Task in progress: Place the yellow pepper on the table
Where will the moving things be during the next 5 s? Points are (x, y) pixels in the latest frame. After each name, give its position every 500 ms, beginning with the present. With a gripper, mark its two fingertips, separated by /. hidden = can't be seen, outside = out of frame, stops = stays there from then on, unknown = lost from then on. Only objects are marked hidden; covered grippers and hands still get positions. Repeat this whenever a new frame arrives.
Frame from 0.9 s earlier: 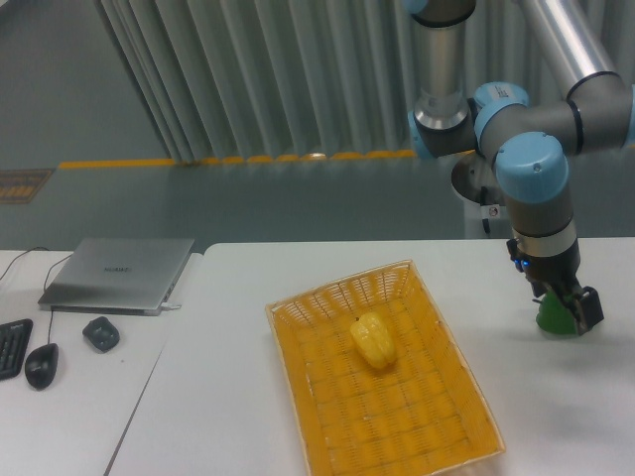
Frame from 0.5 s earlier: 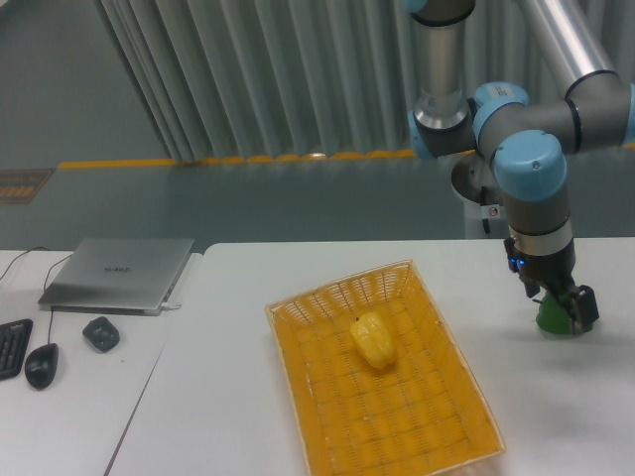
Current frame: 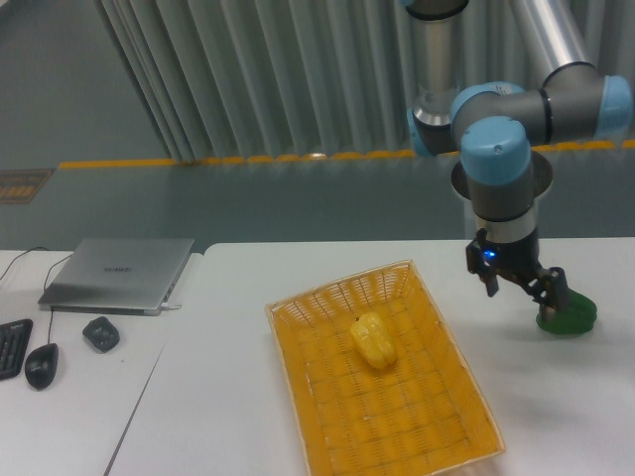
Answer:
yellow bell pepper: (373, 340) (373, 340) (373, 340) (373, 340) (373, 340) (373, 340) (373, 340) (373, 340) (376, 334) (407, 310) (477, 311)
gripper: (545, 314)/(494, 294) (504, 305)/(451, 292) (454, 301)/(403, 297) (428, 300)/(377, 307) (413, 326)/(364, 338) (404, 333)/(356, 345) (398, 336)/(351, 347) (395, 339)/(355, 348) (388, 339)/(364, 345) (417, 308)/(391, 311) (480, 317)/(455, 306)

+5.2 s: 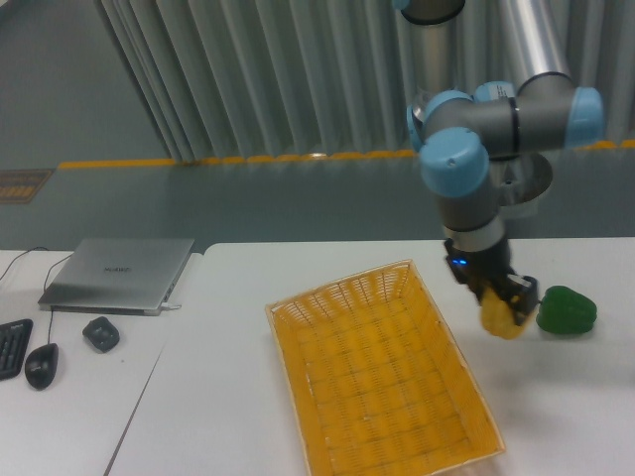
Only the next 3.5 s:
yellow bell pepper: (501, 311) (579, 329) (578, 353) (578, 359) (592, 364) stops
gripper: (512, 318)/(488, 307) (597, 342)/(568, 325) (598, 360)/(563, 349) (599, 365)/(554, 351) (607, 365)/(550, 348) (604, 327)/(552, 306) (559, 270)/(516, 243) (512, 239)/(490, 203)

